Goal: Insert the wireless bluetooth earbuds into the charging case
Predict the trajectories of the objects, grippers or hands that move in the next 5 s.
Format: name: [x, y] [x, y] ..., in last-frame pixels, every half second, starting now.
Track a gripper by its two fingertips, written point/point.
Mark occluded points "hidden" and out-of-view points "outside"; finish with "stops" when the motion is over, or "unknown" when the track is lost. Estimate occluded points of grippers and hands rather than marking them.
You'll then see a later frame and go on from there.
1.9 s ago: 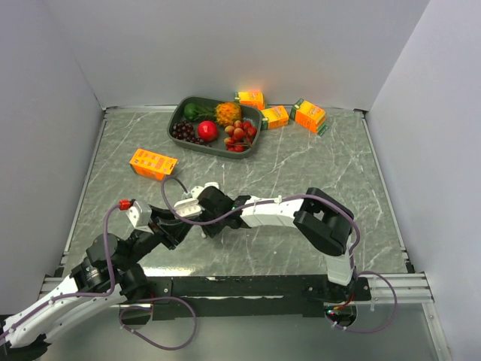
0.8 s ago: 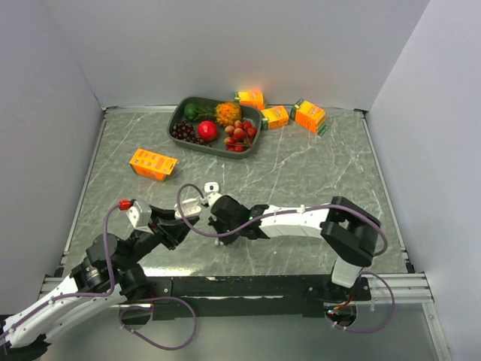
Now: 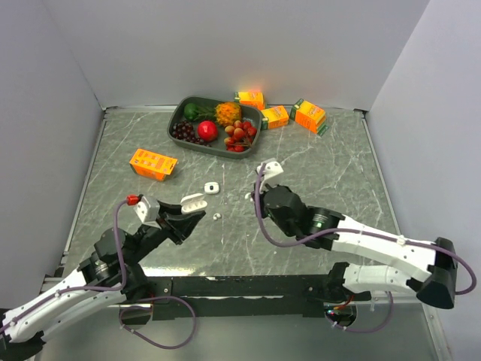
white charging case: [193, 203] [210, 197] [224, 193] [230, 190] [231, 190] [231, 190] [232, 191] [233, 192] [234, 193] [233, 192] [224, 190]
white earbud one: [249, 196] [252, 190] [250, 188] [243, 192] [241, 192] [241, 192] [241, 192] [240, 192] [240, 194] [240, 194] [232, 192]
robot's left gripper: [200, 205]/[205, 211] [217, 198]/[222, 204] [231, 195]/[236, 201] [236, 192]/[240, 199] [237, 193]/[241, 199] [237, 192]/[241, 198] [239, 194]/[243, 200] [240, 194]/[244, 201] [240, 195]/[243, 201] [239, 195]/[243, 201] [234, 190]/[238, 196]
robot's right gripper: [253, 194]/[253, 194] [263, 181]/[263, 181] [253, 185]/[253, 185] [244, 191]/[244, 191] [241, 193]/[241, 193] [243, 190]/[243, 190] [243, 189]/[243, 189] [243, 189]/[243, 189] [243, 192]/[243, 192] [243, 195]/[246, 193] [249, 196]/[261, 186]

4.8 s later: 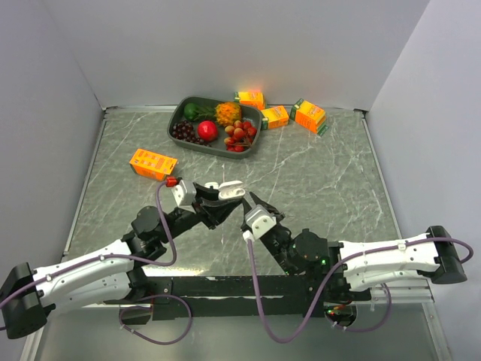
white charging case: [232, 190] [214, 190] [197, 194] [191, 198] [188, 199] [187, 199] [187, 199] [186, 200] [183, 200] [172, 200] [162, 199]
white earbud one: [240, 193] [221, 190] [204, 194] [199, 198] [196, 199] [195, 199] [194, 199] [193, 200] [191, 200] [179, 200] [170, 198]
robot's left gripper: [238, 193]/[241, 199] [222, 190]/[226, 197] [203, 195]/[208, 201] [198, 199]/[203, 205] [196, 200]/[200, 205] [195, 200]/[200, 206] [195, 200]/[200, 206] [193, 200]/[198, 206] [193, 201]/[198, 206] [182, 200]/[188, 206] [170, 198]/[175, 202]
robot's right gripper: [242, 198]/[249, 192] [275, 172]/[291, 164] [235, 208]/[247, 201] [216, 212]/[224, 208] [216, 209]/[223, 205] [220, 207]/[227, 203] [223, 211]/[230, 206] [221, 217]/[228, 213] [221, 220]/[230, 215] [224, 215]/[234, 209] [214, 212]/[222, 206]

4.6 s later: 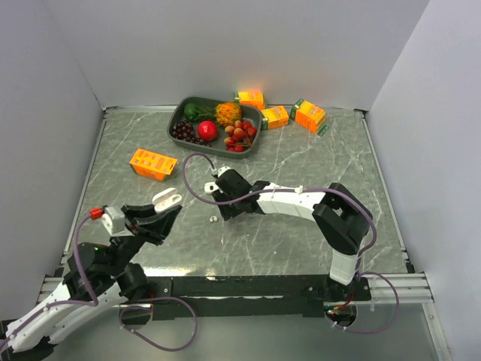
white charging case: [167, 200] [161, 198] stops
white earbud one: [174, 199] [168, 197] stops
robot's left gripper: [176, 199]/[181, 205] [167, 197]/[173, 201] stops
robot's right gripper: [223, 215]/[232, 210] [211, 209]/[218, 204] [212, 212]/[219, 206] [214, 214]/[221, 209] [213, 215]/[221, 209] [213, 221]/[221, 214] [213, 222]/[221, 216] [212, 223]/[220, 217] [211, 227]/[219, 220] [210, 232]/[218, 225] [210, 227]/[219, 219]

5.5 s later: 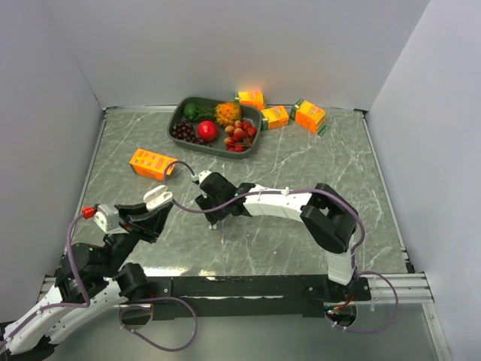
white charging case: [158, 197] [158, 198] [159, 199] [159, 199] [159, 199] [159, 199] [159, 198] [158, 197] [158, 197] [185, 196] [213, 193]
white earbud one: [165, 196] [166, 196] [166, 197] [167, 197] [167, 197] [167, 197] [167, 197] [166, 196] [167, 196] [193, 196] [221, 193]
white earbud two: [213, 226] [213, 226] [212, 227] [211, 228] [211, 228] [211, 228] [213, 230] hidden [241, 183] [242, 181] [244, 181]
robot's left gripper: [166, 197]/[172, 201] [166, 197]/[172, 202] [167, 198]/[173, 202] [167, 198]/[173, 202] [168, 198]/[173, 203] [168, 198]/[174, 203] [168, 199]/[174, 203] [167, 197]/[172, 202] [168, 197]/[173, 201] [193, 197]/[199, 202] [222, 194]/[227, 200]
robot's right gripper: [208, 219]/[217, 212] [212, 222]/[220, 216] [212, 224]/[220, 217] [211, 226]/[218, 220] [211, 227]/[215, 223] [213, 225]/[213, 225] [219, 227]/[219, 227] [227, 210]/[227, 210] [243, 182]/[243, 182] [245, 176]/[245, 176] [249, 177]/[249, 177]

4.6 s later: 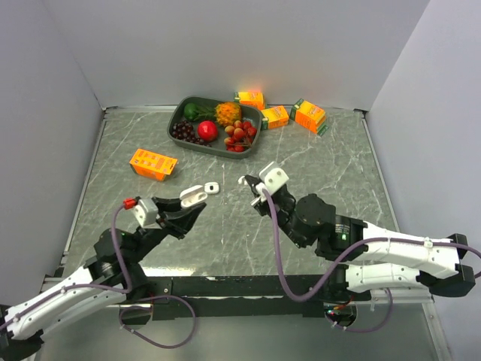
white charging case: [193, 196] [219, 192] [224, 188] [227, 186] [228, 187] [229, 188] [229, 189] [229, 189] [228, 188] stops
white earbud one: [201, 196] [227, 193] [231, 190] [235, 188] [235, 189] [236, 190] [237, 191] [237, 191] [236, 190] [234, 189] hidden
white earbud two: [242, 180] [245, 181] [236, 190] [227, 196] [222, 194] stops
robot's left gripper: [200, 196]/[205, 202] [225, 192]/[229, 199] [231, 188]/[235, 195] stops
robot's right gripper: [246, 175]/[246, 175] [249, 178]/[249, 178] [243, 186]/[243, 186] [229, 195]/[229, 195] [225, 190]/[225, 190] [226, 187]/[226, 187] [226, 187]/[226, 187] [225, 190]/[225, 190] [225, 191]/[228, 187] [236, 173]/[246, 165] [224, 187]/[242, 168]

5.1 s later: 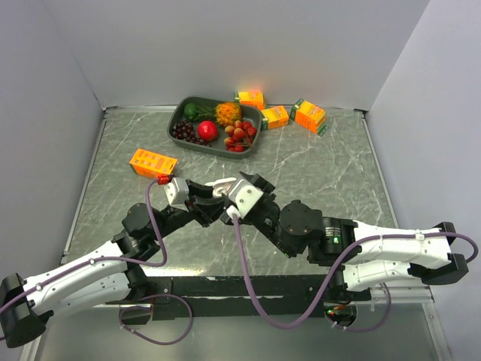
white charging case: [225, 187] [225, 187] [225, 188] [225, 189] [225, 189] [225, 189] [227, 196] [226, 198] [224, 198] [222, 198] [229, 195]
white earbud two: [219, 191] [219, 191] [219, 192] [219, 193] [218, 193] [219, 193] [222, 199] [220, 201] hidden hidden hidden
robot's right gripper: [223, 192]/[239, 172] [223, 189]/[240, 169] [224, 182]/[242, 162] [222, 186]/[240, 167] [222, 188]/[239, 169] [236, 162]/[250, 149] [219, 174]/[227, 164] [218, 182]/[225, 172] [221, 184]/[228, 174] [220, 187]/[228, 177] [246, 168]/[266, 155]

